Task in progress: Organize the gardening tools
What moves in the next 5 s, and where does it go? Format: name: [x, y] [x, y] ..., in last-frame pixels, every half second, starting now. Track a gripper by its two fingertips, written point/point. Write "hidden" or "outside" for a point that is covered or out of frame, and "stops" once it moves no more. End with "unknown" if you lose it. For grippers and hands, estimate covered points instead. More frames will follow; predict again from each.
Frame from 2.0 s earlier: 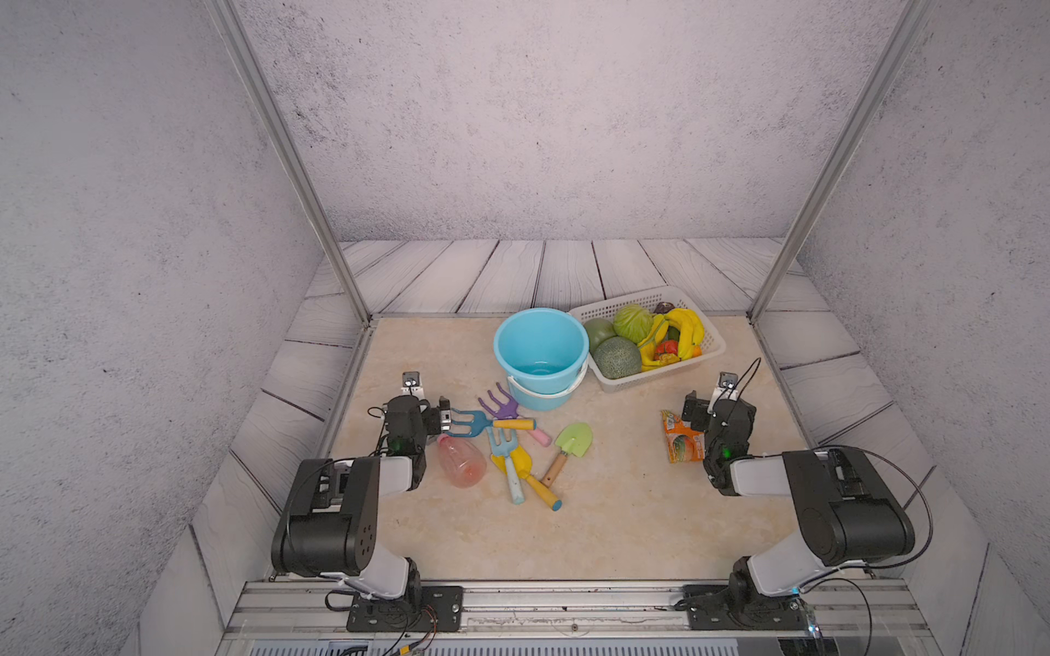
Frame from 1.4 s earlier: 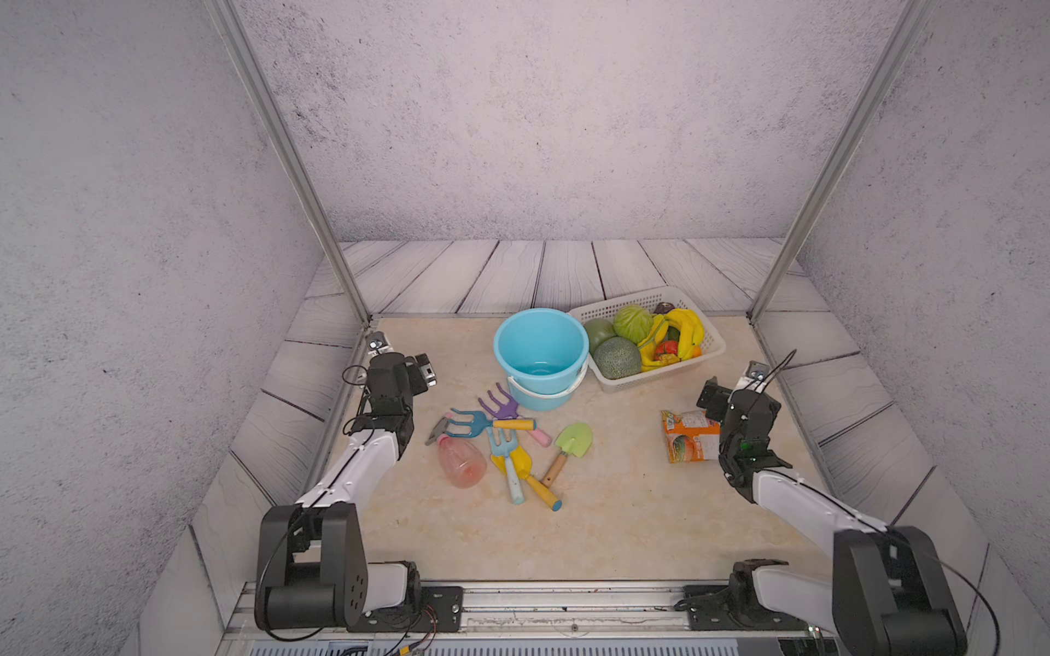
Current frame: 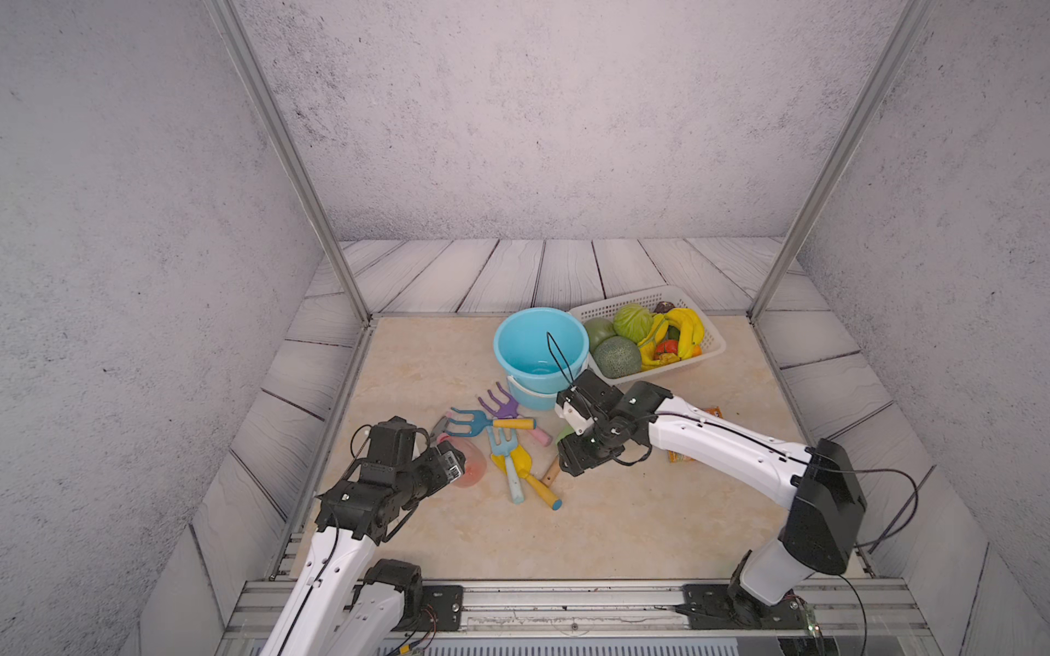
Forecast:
yellow toy shovel: [523, 474] [523, 474] [523, 474] [524, 474] [534, 477] [557, 479] [587, 474] [618, 466] [623, 422] [577, 338] [540, 312]
light blue garden fork: [509, 462] [509, 462] [509, 462] [509, 462] [513, 463] [521, 458] [528, 446] stops
robot's right gripper: [562, 468]/[585, 457] [538, 481]/[557, 466] [532, 491]/[548, 476] [527, 493]/[543, 479] [535, 492]/[542, 485] [570, 497]/[577, 489] [595, 497]/[602, 489] [631, 485]/[639, 479] [630, 440]/[640, 436] [570, 340]/[580, 337] [534, 323]/[543, 321]

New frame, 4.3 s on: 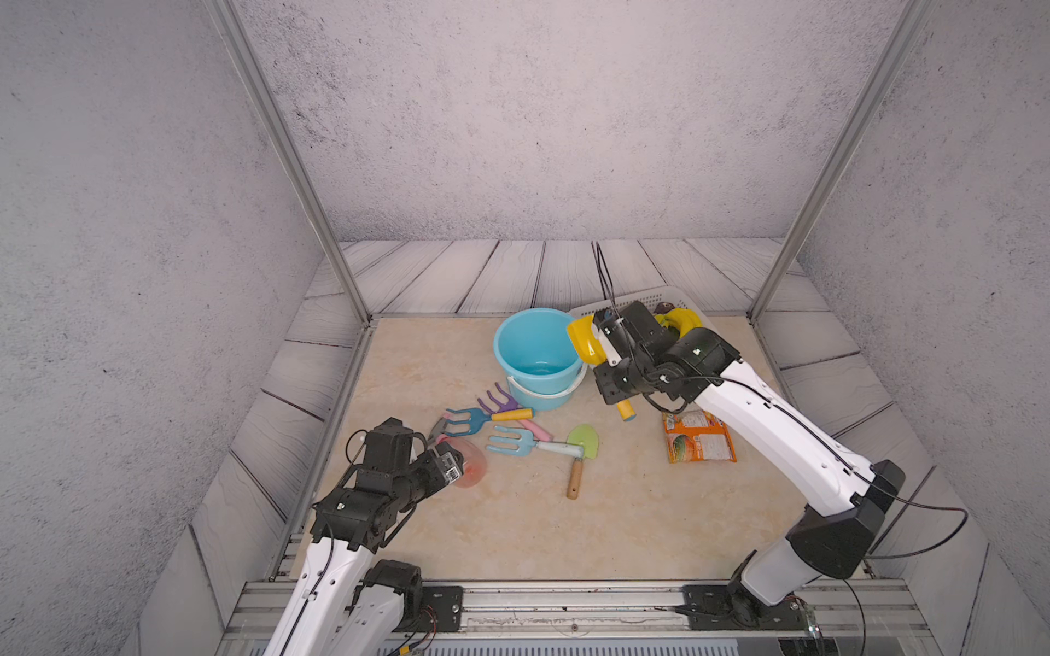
yellow toy shovel: [599, 361] [545, 303] [533, 326] [533, 349] stops
green trowel with wooden handle: [579, 456] [579, 456] [579, 456] [579, 456] [579, 456] [579, 456] [579, 456] [579, 456] [580, 456] [589, 455] [611, 451]
robot's right gripper: [602, 381]/[612, 377] [544, 321]/[553, 318] [525, 336]/[533, 334] [521, 352]/[534, 348] [526, 351]/[545, 344] [565, 349]/[588, 343] [585, 461]/[608, 456] [573, 465]/[595, 463] [573, 462]/[592, 460] [582, 462]/[599, 461] [602, 465]/[612, 465]

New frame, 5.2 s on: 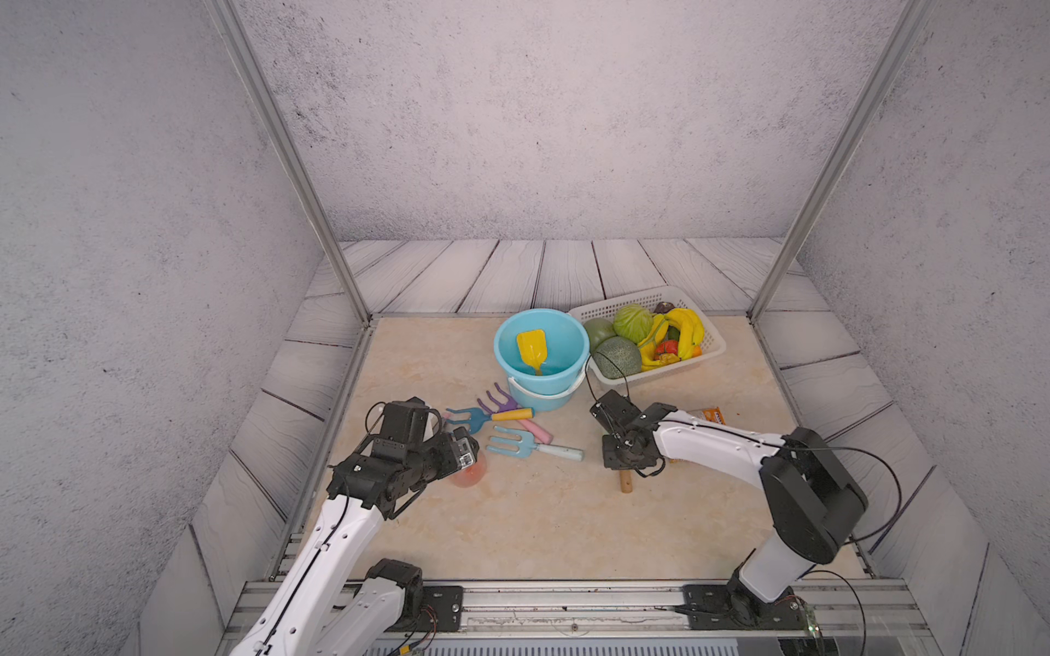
green trowel with wooden handle: [620, 449] [582, 361] [550, 316] [535, 330] [531, 334] [532, 354] stops
robot's right gripper: [616, 459]/[626, 459] [604, 365]/[615, 363] [542, 327]/[552, 324] [530, 341]/[539, 338] [529, 346]/[538, 343] [526, 346]/[541, 342] [540, 336]/[559, 330] [578, 369]/[601, 363] [565, 438]/[585, 429] [554, 454]/[572, 443] [548, 460]/[564, 448]

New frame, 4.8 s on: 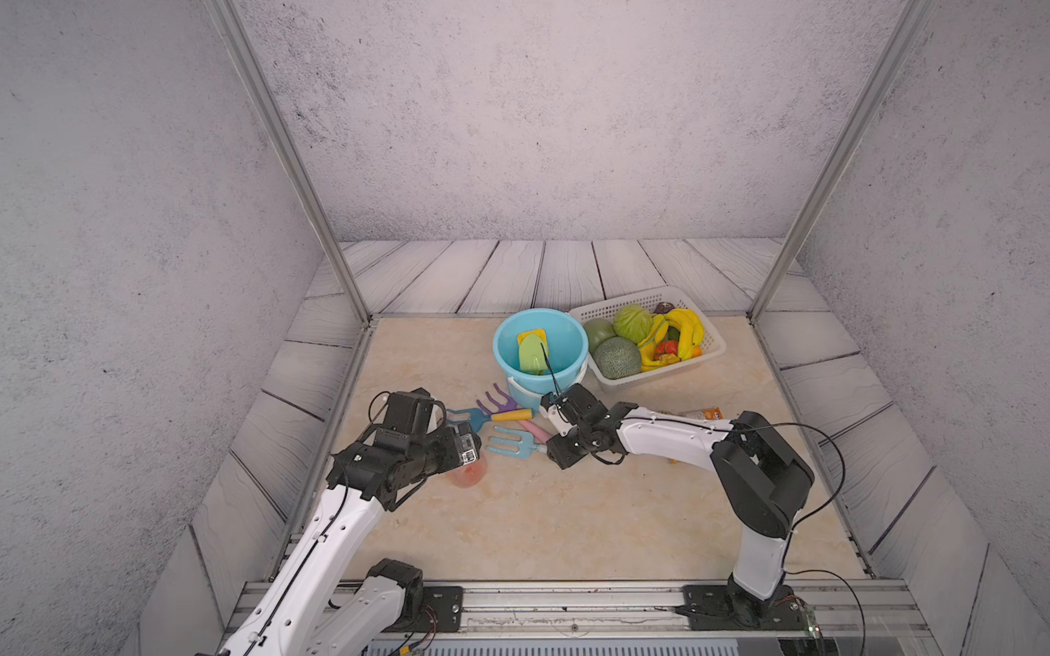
light blue garden fork: [532, 446] [527, 449] [525, 452] [525, 453] [525, 453] [524, 456] [532, 461] [532, 462] [532, 462] [538, 464] [561, 464]
robot's right gripper: [548, 457]/[565, 445] [544, 471]/[558, 458] [533, 463]/[547, 450] [530, 464]/[543, 452] [529, 469]/[540, 458] [530, 469]/[537, 461] [540, 478]/[552, 465] [532, 467]/[544, 454] [532, 470]/[544, 459] [536, 469]/[542, 463] [561, 469]/[567, 462]

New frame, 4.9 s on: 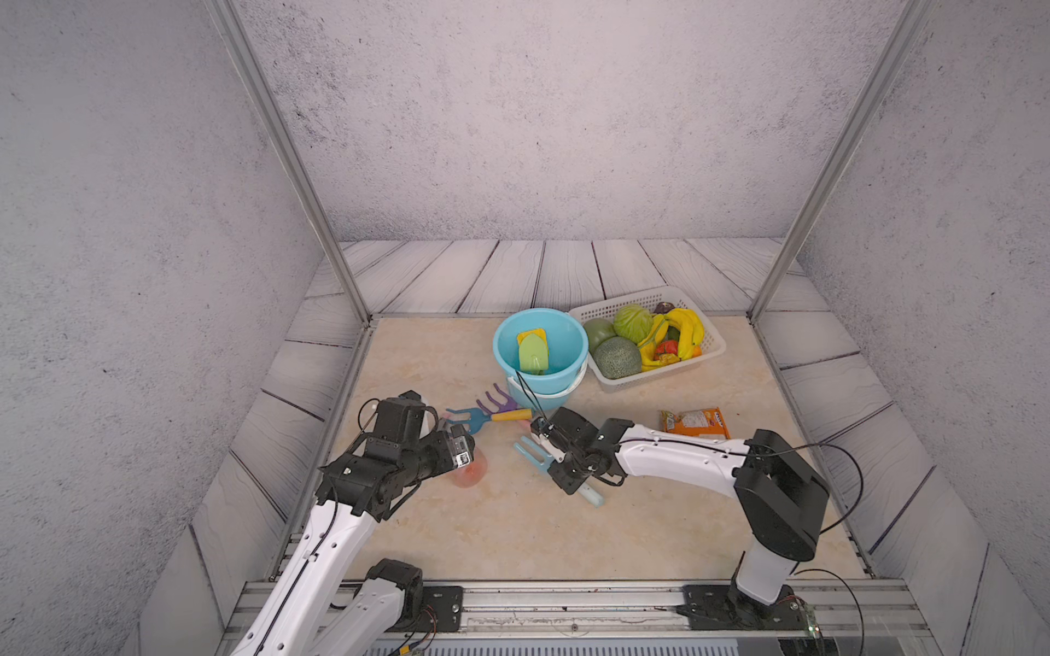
light blue garden fork: [556, 469] [574, 449] [587, 411] [579, 356] [555, 314] [538, 311] [533, 320] [532, 329] [534, 350] stops
robot's left gripper: [431, 458]/[472, 442] [439, 452]/[478, 437] [463, 442]/[502, 430] [476, 431]/[514, 420] [464, 425]/[503, 413] [455, 427]/[494, 413] [455, 430]/[493, 416] [457, 430]/[495, 416] [457, 430]/[495, 416] [459, 428]/[496, 413] [476, 422]/[503, 404]
robot's right gripper: [558, 475]/[564, 469] [575, 458]/[582, 451] [590, 430]/[598, 425] [582, 358]/[591, 355] [551, 318]/[559, 315] [535, 318]/[543, 316] [529, 324]/[536, 322] [528, 332]/[535, 330] [526, 337]/[539, 333] [543, 335]/[561, 330] [589, 394]/[608, 391]

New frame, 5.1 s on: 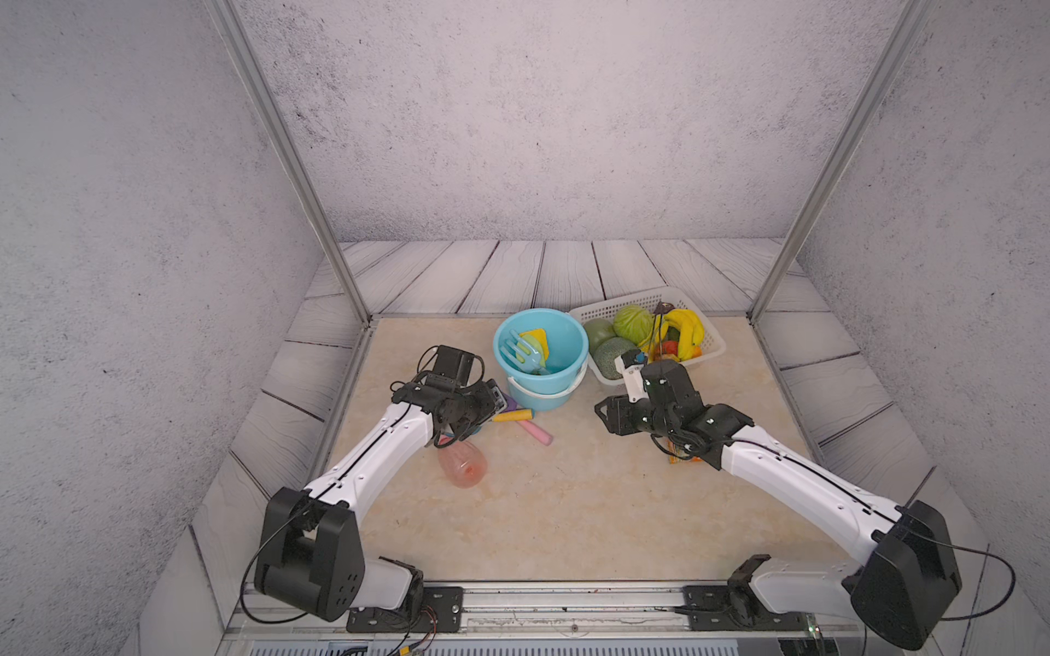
teal rake with yellow handle: [487, 418] [487, 418] [487, 418] [487, 418] [487, 418] [486, 417] [484, 413] [482, 403] [475, 391] [475, 378] [509, 335]
robot's left gripper: [481, 420]/[507, 401] [492, 416]/[510, 394] [491, 416]/[502, 395] [491, 422]/[501, 399] [491, 424]/[502, 402] [494, 422]/[502, 405] [495, 419]/[500, 408] [490, 407]/[493, 401] [476, 397]/[480, 390] [471, 384]/[476, 378] [510, 336]/[517, 332]
robot's right gripper: [596, 408]/[615, 405] [609, 421]/[629, 418] [613, 419]/[633, 416] [615, 419]/[634, 416] [615, 418]/[635, 415] [617, 417]/[638, 414] [619, 416]/[639, 414] [619, 418]/[640, 415] [621, 416]/[642, 414] [621, 421]/[642, 418] [621, 428]/[643, 425]

